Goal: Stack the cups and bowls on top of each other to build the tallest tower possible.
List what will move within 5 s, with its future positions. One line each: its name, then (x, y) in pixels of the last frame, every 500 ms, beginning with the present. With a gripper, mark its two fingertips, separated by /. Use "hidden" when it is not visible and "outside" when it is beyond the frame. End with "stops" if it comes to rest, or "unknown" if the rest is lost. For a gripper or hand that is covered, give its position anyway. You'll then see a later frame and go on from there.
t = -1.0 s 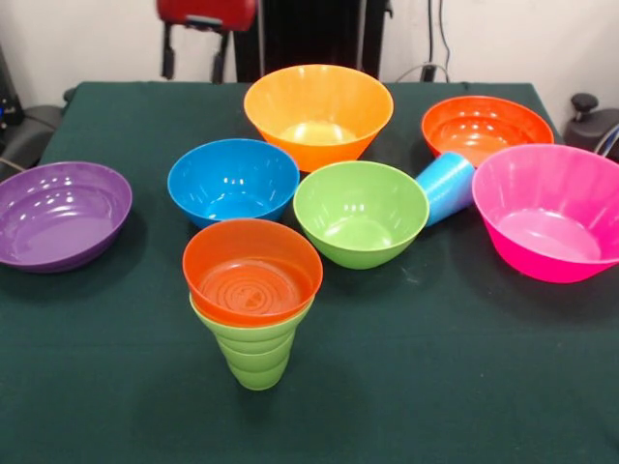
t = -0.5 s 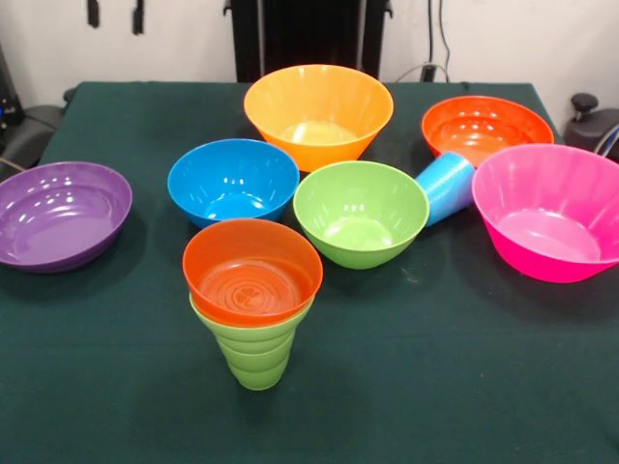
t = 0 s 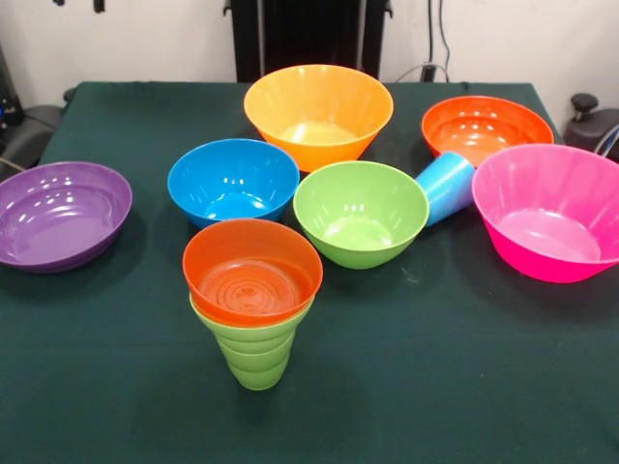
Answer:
blue bowl: (233, 188) (233, 188) (233, 188) (233, 188) (233, 188) (233, 188) (233, 188) (233, 188) (233, 188) (233, 188) (226, 203)
gripper: (96, 9)/(66, 3) (117, 15)/(89, 12) (135, 34)/(104, 32) (151, 47)/(121, 47) (171, 76)/(142, 78) (191, 95)/(163, 97) (201, 112)/(174, 115) (191, 119)/(164, 122) (181, 121)/(153, 123) (207, 125)/(177, 128) (237, 156)/(206, 160)

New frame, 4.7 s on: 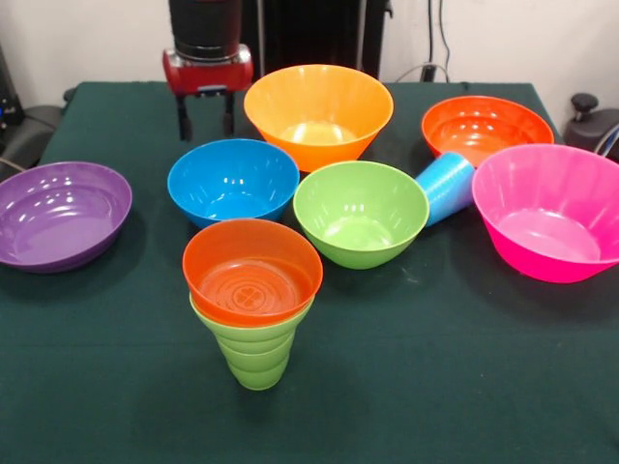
blue bowl: (233, 188) (221, 213) (211, 234) stops
gripper: (227, 135)/(196, 138) (227, 170)/(195, 173) (172, 179)/(137, 180) (137, 164)/(100, 164) (136, 133)/(99, 134) (130, 130)/(91, 130) (125, 129)/(85, 128) (73, 139)/(34, 136) outside outside outside

